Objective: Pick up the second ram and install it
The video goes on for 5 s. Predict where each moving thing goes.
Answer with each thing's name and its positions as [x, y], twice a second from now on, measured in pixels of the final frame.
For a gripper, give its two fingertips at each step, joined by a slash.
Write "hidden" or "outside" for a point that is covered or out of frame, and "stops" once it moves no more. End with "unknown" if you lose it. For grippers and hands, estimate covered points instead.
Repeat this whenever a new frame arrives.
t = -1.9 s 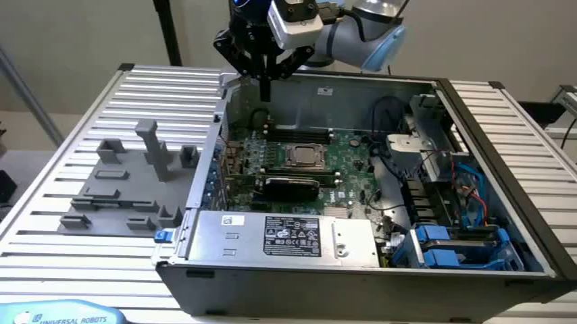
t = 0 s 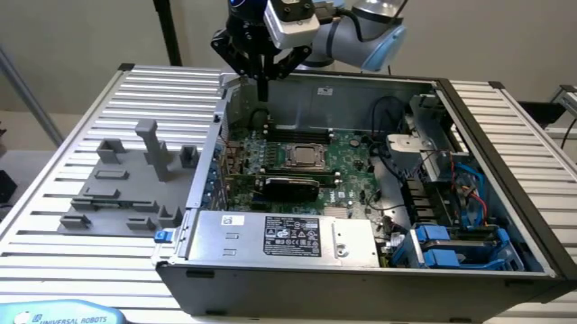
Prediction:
gripper: [265, 98]/[265, 98] [253, 98]/[253, 98] [238, 99]/[237, 99] [222, 100]/[221, 100] [206, 100]/[206, 100] [190, 101]/[190, 101] [175, 103]/[174, 103] [159, 105]/[159, 105] [144, 108]/[144, 108] [129, 110]/[128, 110] [114, 114]/[114, 114]

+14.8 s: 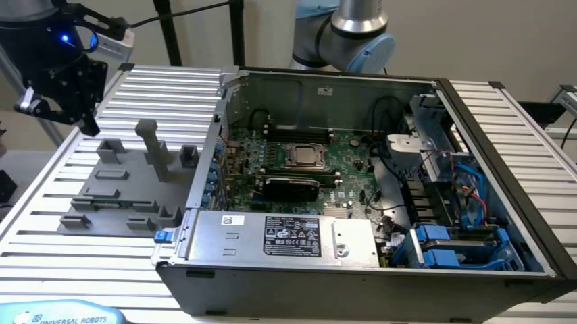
gripper: [92, 133]/[91, 133] [92, 134]/[92, 134] [92, 136]/[92, 136] [93, 138]/[93, 138] [92, 142]/[92, 142] [92, 147]/[92, 147] [94, 151]/[94, 151] [97, 154]/[95, 157] [101, 154]/[95, 166] [104, 159]/[98, 171] [106, 163]/[100, 176]

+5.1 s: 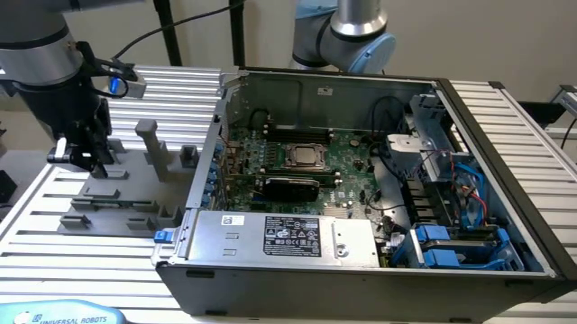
gripper: [106, 164]/[101, 176] [108, 168]/[103, 180] [110, 172]/[105, 184] [112, 176]/[106, 189] [113, 180]/[108, 193] [115, 184]/[110, 196] [116, 188]/[111, 200] [117, 192]/[112, 205] [118, 196]/[113, 209] stops

